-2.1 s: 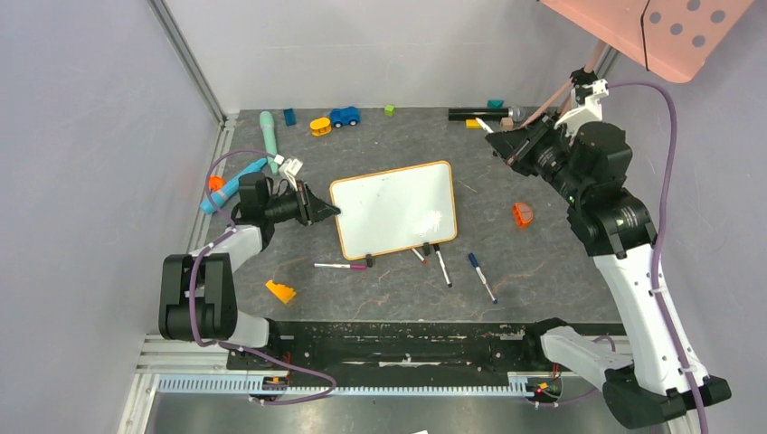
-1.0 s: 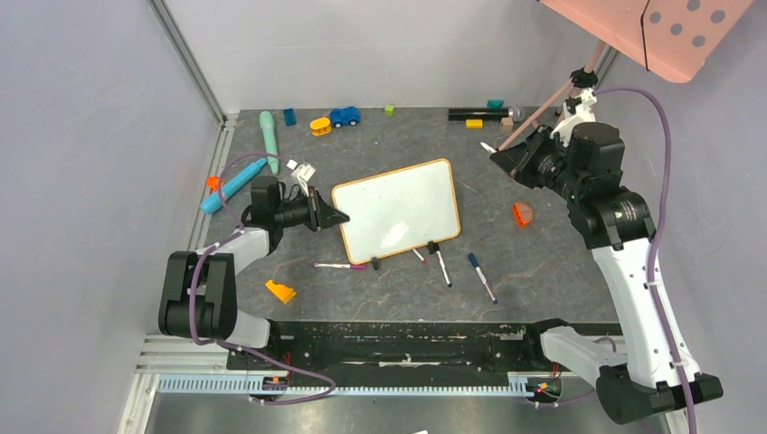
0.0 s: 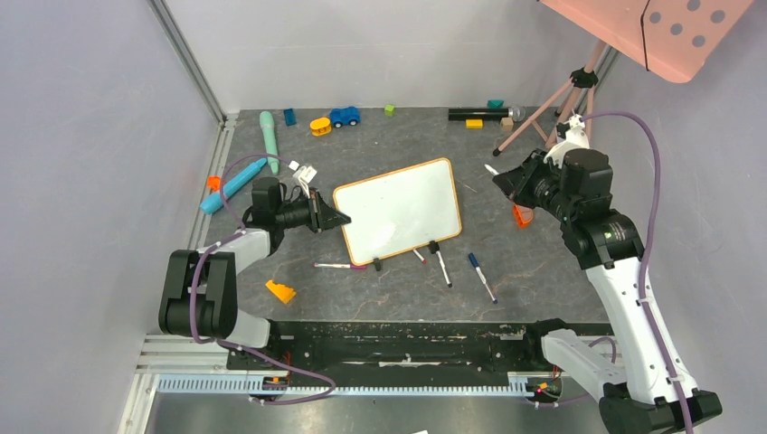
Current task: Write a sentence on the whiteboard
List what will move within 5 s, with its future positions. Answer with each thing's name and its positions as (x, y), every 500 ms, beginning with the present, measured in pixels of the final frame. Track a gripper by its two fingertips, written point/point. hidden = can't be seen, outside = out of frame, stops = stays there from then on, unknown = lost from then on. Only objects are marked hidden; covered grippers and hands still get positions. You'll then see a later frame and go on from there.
white marker with green ink: (500, 176) (496, 177) (491, 179) (490, 181) (490, 182) (489, 183) (487, 183) (474, 180) (461, 177) (450, 173) (440, 172)
robot's right gripper: (498, 177)/(499, 178) (492, 179)/(493, 179) (490, 180)/(491, 180) (489, 182)/(490, 183) (487, 184)/(488, 184) (486, 184)/(488, 185) (487, 185)/(488, 185) (486, 185)/(487, 185) (476, 176)/(477, 177) (445, 173)/(447, 173) (442, 170)/(443, 170)

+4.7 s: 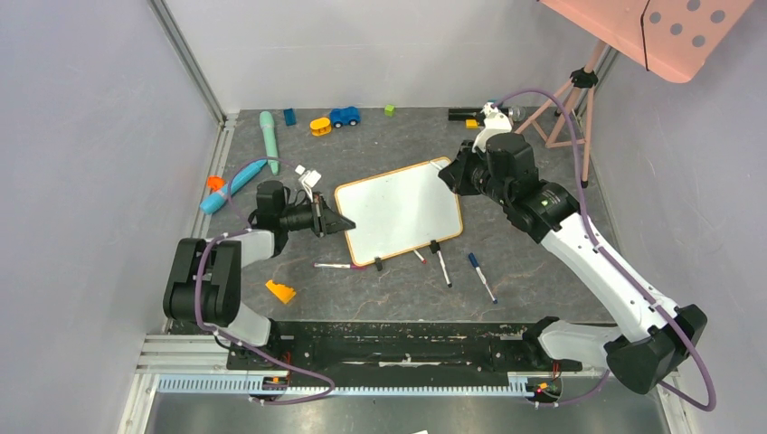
white marker with green ink: (446, 171) (435, 172) (408, 187) (376, 203) (367, 197) (364, 198) (363, 199) (365, 204) (368, 210) (368, 204) (368, 197)
robot's right gripper: (444, 171)/(445, 171) (438, 169)/(439, 169) (403, 192)/(404, 191) (374, 203)/(375, 203) (364, 195)/(365, 194) (361, 196)/(363, 195) (361, 197)/(362, 197) (363, 204)/(364, 203) (367, 211)/(368, 210) (365, 202)/(366, 202) (366, 193)/(367, 193)

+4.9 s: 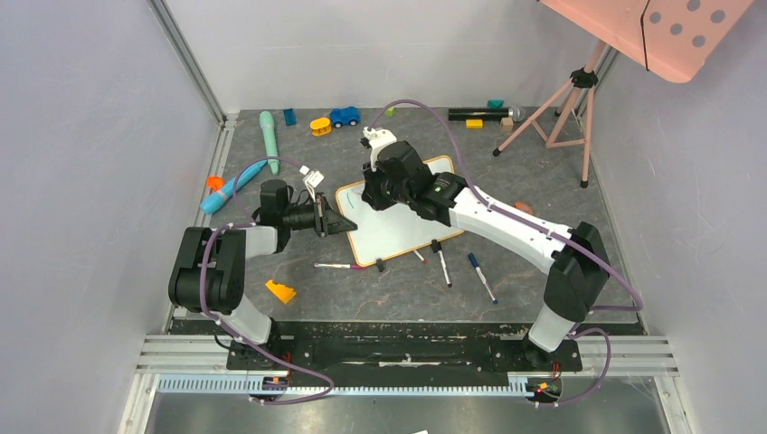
white marker with green ink: (368, 197) (368, 197) (368, 201) (368, 204) (372, 204) (375, 205) (379, 204) stops
robot's right gripper: (366, 194)/(367, 193) (366, 193)/(367, 193) (366, 195)/(367, 195) (365, 203)/(366, 202) (368, 204)/(369, 204) (373, 209)/(374, 208) (378, 199)/(379, 198) (386, 198)/(387, 197) (387, 203)/(389, 202) stops

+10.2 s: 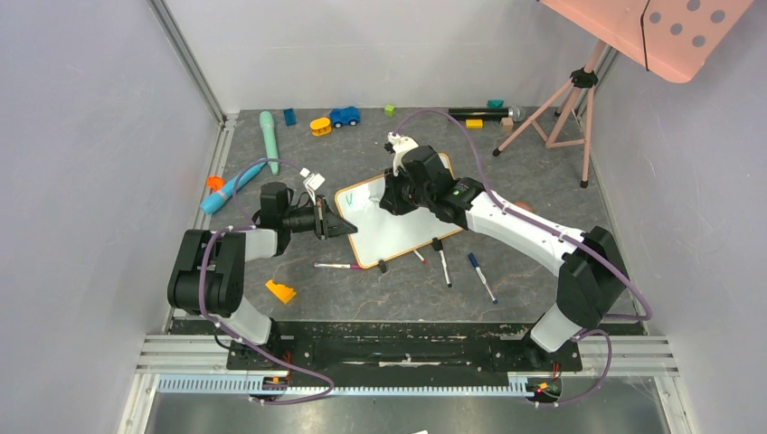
robot's right gripper: (384, 201)/(386, 201) (387, 201)/(388, 201) (389, 200)/(390, 200) (390, 196)/(391, 196) (386, 193)/(387, 193) (385, 202)/(386, 202) (391, 202)/(392, 202) (391, 196)/(392, 196) (393, 194)/(394, 194) (391, 192)/(392, 192) (399, 208)/(400, 207)

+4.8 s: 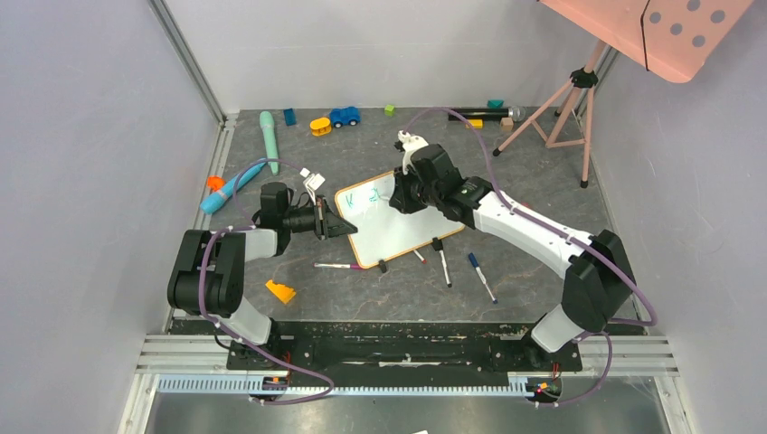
white marker with green ink: (395, 200) (401, 207) (394, 191) (394, 191) (396, 193) (403, 197) (410, 197) (420, 197) (429, 197) (420, 197) (415, 199)
robot's right gripper: (394, 200)/(395, 200) (399, 207)/(400, 206) (393, 189)/(394, 189) (391, 191)/(393, 190) (397, 191)/(398, 191) (397, 199)/(398, 199) (398, 199)/(400, 199) (420, 197)/(421, 196) (425, 197)/(426, 197) (417, 197)/(418, 197) (410, 200)/(411, 199)

